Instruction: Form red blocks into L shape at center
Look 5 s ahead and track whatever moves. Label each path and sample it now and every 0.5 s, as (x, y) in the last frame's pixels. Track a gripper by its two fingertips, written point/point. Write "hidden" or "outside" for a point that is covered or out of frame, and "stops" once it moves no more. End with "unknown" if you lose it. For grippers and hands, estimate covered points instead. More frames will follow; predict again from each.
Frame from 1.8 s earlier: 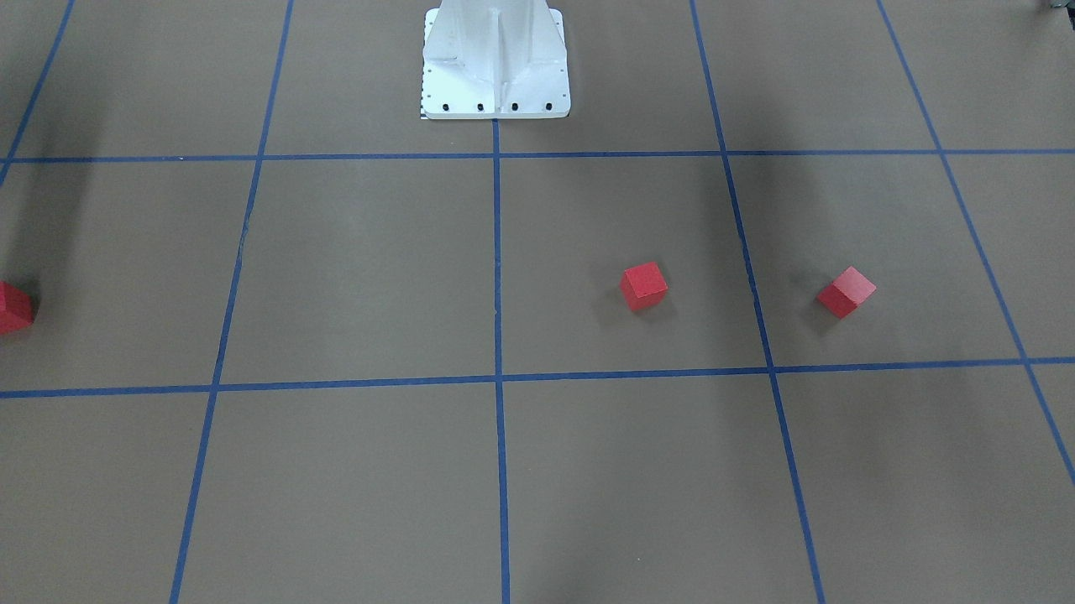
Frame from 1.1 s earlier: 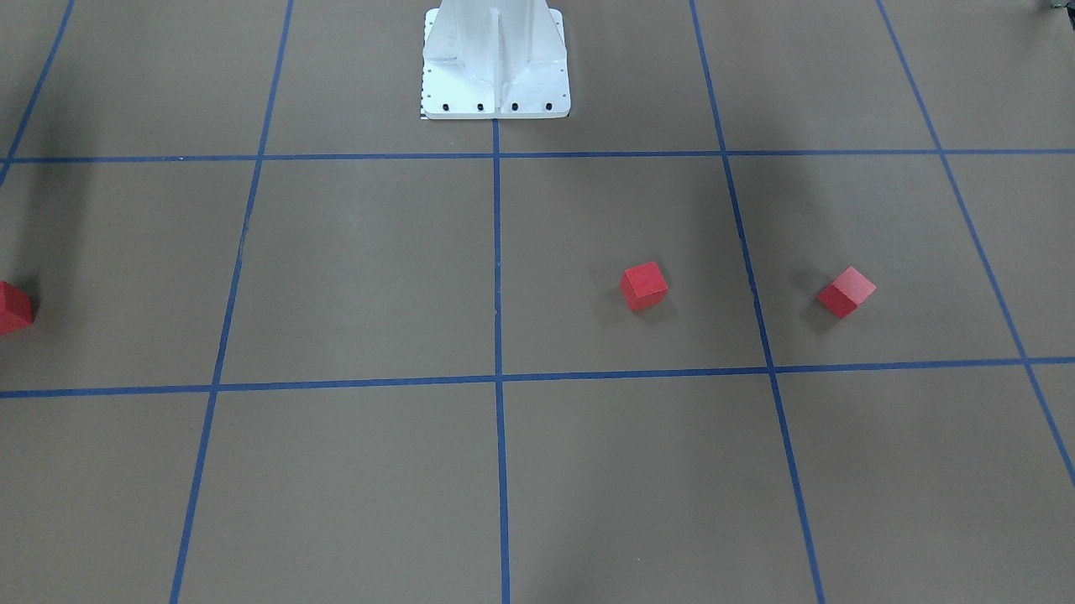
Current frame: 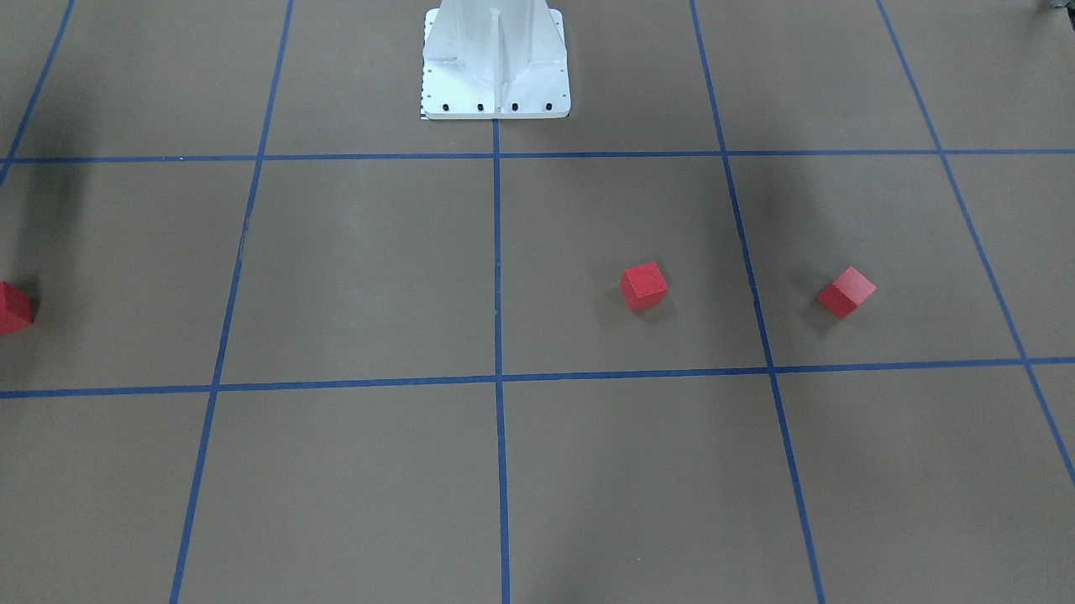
red block: (12, 307) (12, 307) (12, 307) (11, 310) (10, 312) (18, 316) (86, 315) (253, 297) (421, 279) (487, 270) (492, 266)
robot's right gripper: outside outside (10, 310)/outside (11, 313)/outside (9, 321)/outside (37, 326)/outside (195, 327)/(156, 336) (374, 303)/(336, 304) (483, 279)/(447, 277) (517, 271)/(483, 269) (515, 270)/(482, 269)

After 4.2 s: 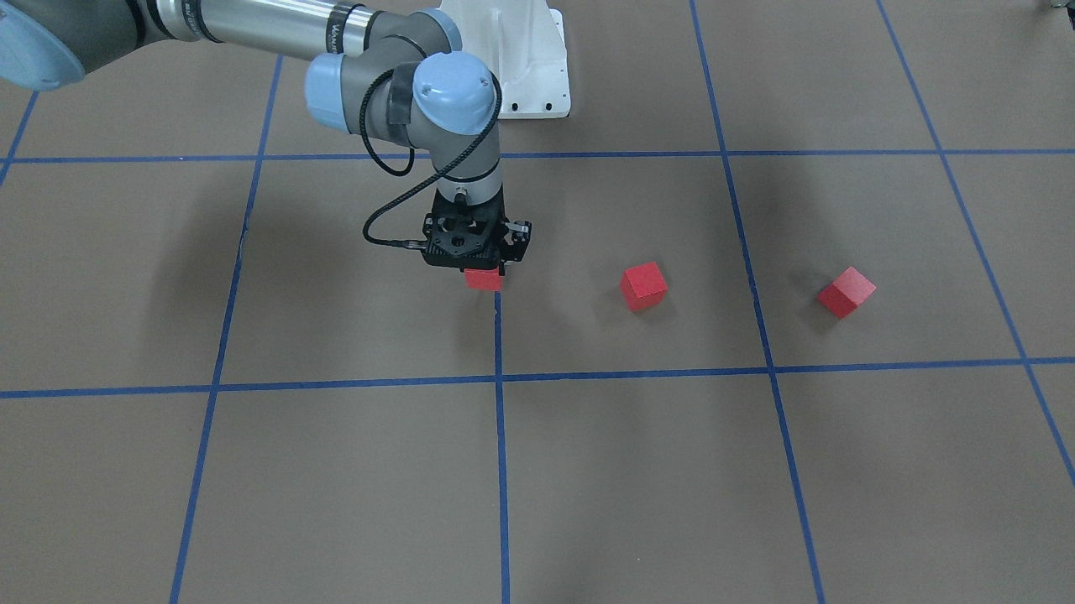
robot's left gripper: outside outside outside outside outside outside (992, 309)/(921, 284) (793, 304)/(731, 295) (719, 281)/(660, 285) (678, 274)/(621, 281) (675, 282)/(619, 291)
robot's right gripper: (503, 276)/(469, 274) (517, 270)/(484, 268) (516, 269)/(483, 269) (517, 268)/(484, 268) (531, 263)/(474, 262) (507, 276)/(446, 274) (360, 315)/(287, 320) (109, 345)/(22, 363) outside outside outside

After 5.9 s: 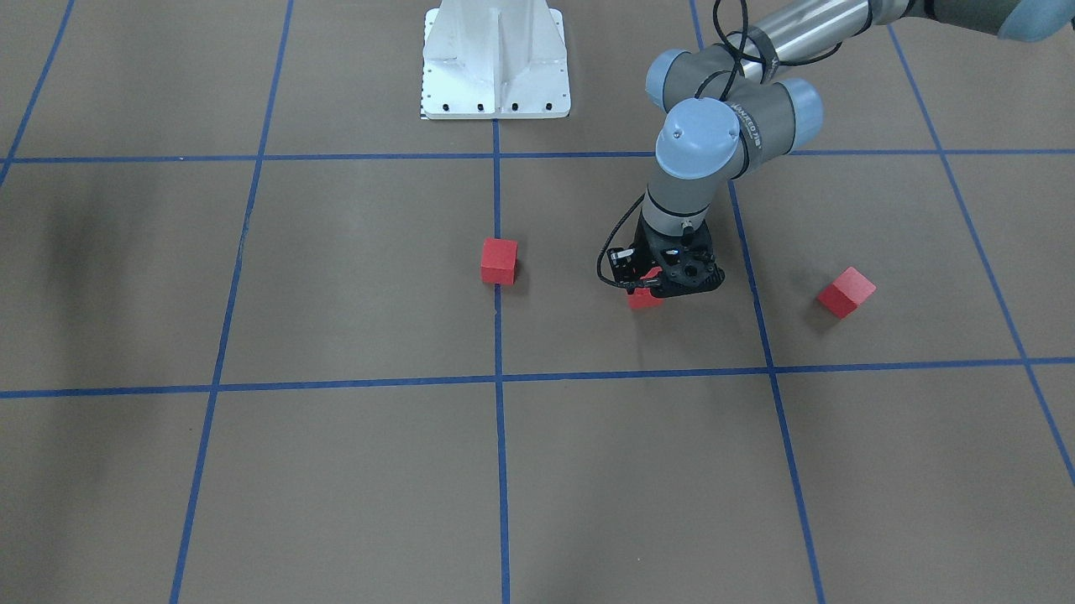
red block: (645, 289) (591, 307) (555, 308) (521, 308) (494, 306) (493, 299) (492, 292) (494, 286) (498, 282) stops
robot's left gripper: (659, 290)/(627, 293) (610, 310)/(574, 307) (528, 335)/(491, 332) (510, 317)/(475, 312) (510, 313)/(476, 309) (509, 308)/(475, 303) (506, 296)/(472, 292) (510, 295)/(476, 290) (514, 290)/(481, 286) (515, 284)/(482, 280) (513, 282)/(481, 277)

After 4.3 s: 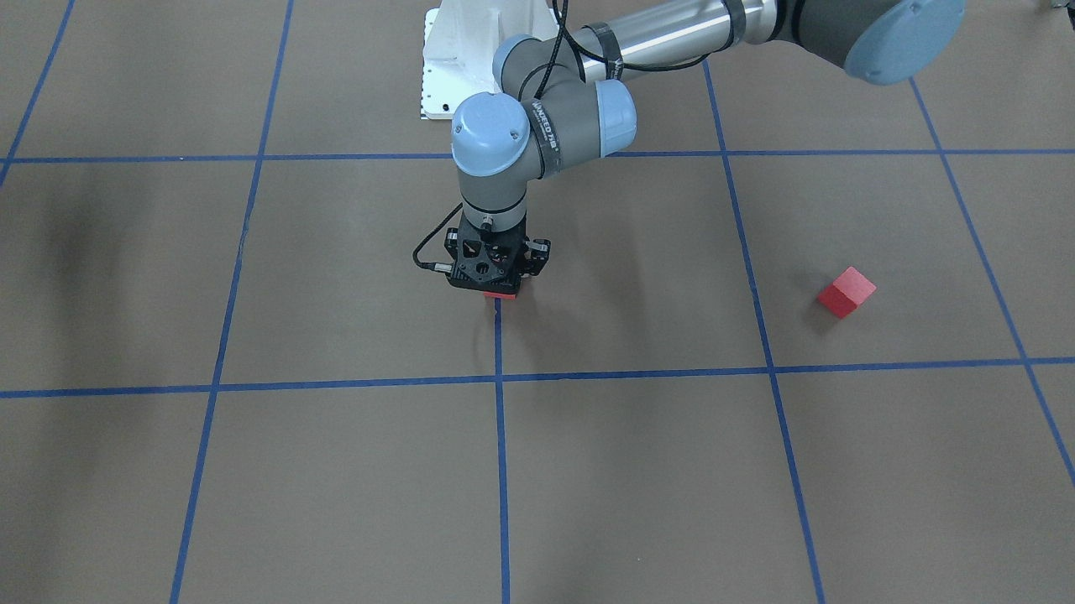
robot's left gripper: (516, 285)/(483, 281) (514, 283)/(481, 278) (513, 281)/(480, 276) (513, 281)/(481, 276) (514, 281)/(481, 277) (514, 281)/(481, 276) (513, 281)/(480, 276) (514, 278)/(477, 272) (520, 273)/(463, 264) (583, 279)/(523, 267) (773, 300)/(713, 277)

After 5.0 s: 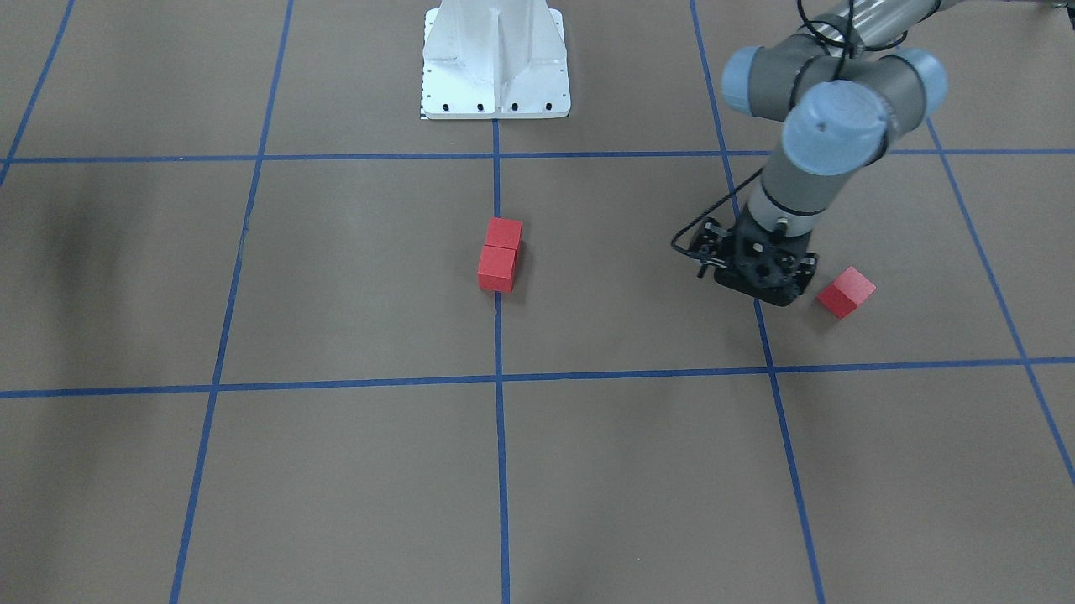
red block: (845, 292) (845, 292) (845, 292) (845, 292) (845, 292) (841, 292) (812, 296) (774, 299) (713, 299) (652, 299) (600, 295)
robot's left gripper: (772, 300)/(711, 277) (889, 307)/(833, 270) (907, 310)/(856, 271) (902, 310)/(849, 274) (883, 308)/(834, 272) (870, 304)/(833, 277) (835, 304)/(808, 280) (787, 317)/(760, 289) (691, 303)/(674, 272) (649, 298)/(638, 265) (600, 323)/(600, 291)

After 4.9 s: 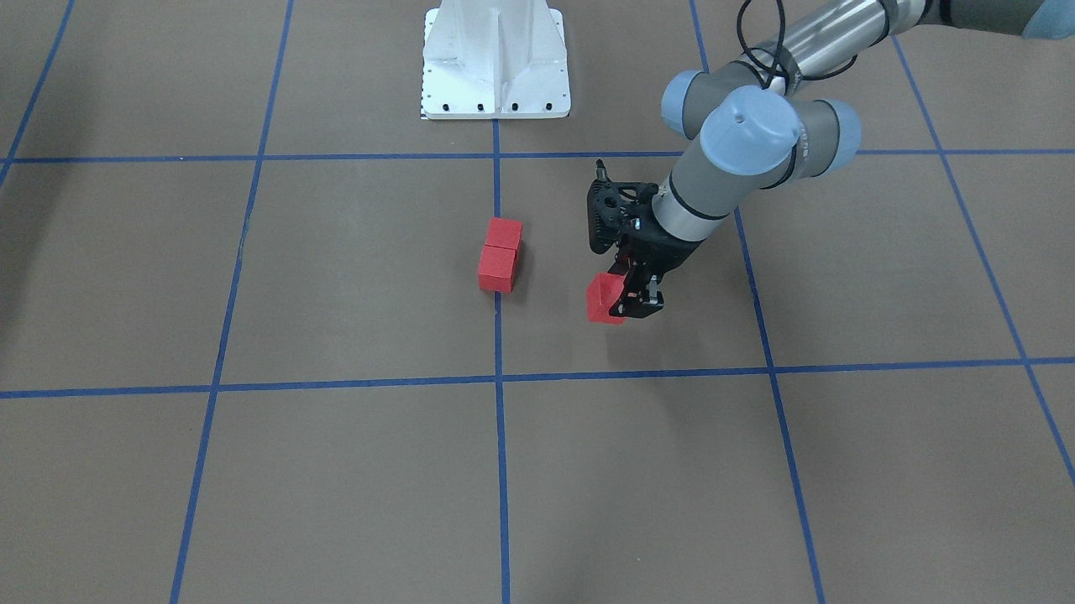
red block: (608, 299) (580, 287) (556, 277) (541, 269) (536, 267) stops
robot's left gripper: (613, 317)/(611, 286) (581, 314)/(582, 282) (552, 292)/(555, 262) (533, 282)/(538, 252) (531, 281)/(536, 251) (532, 282)/(537, 252) (533, 283)/(538, 254) (532, 284)/(536, 255) (530, 286)/(535, 257) stops

